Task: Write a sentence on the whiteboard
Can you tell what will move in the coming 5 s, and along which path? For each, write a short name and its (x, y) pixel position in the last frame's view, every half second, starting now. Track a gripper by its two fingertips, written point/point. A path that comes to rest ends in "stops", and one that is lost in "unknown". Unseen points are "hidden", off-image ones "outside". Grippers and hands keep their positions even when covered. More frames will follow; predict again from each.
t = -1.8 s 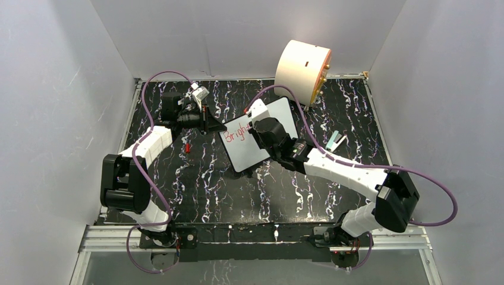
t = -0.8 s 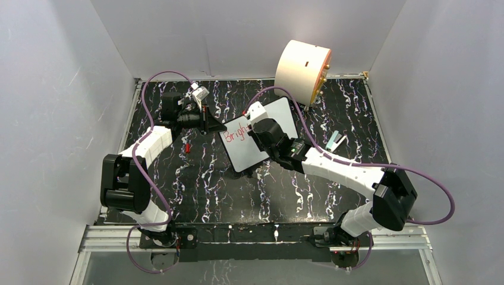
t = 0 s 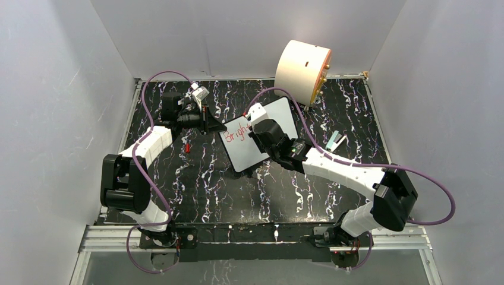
red marker: (247, 123) (247, 121) (248, 121) (249, 120) (250, 120) (253, 119) stops

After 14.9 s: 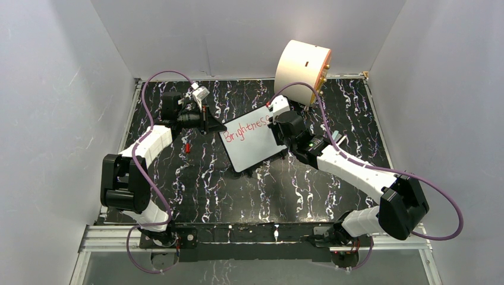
red marker: (269, 114) (271, 116) (273, 119) (275, 117) (276, 109) stops
robot's right gripper: (274, 130)/(277, 129) (276, 131)/(278, 130) (278, 131)/(280, 130) (282, 131)/(284, 130) (282, 121)/(284, 120) stops

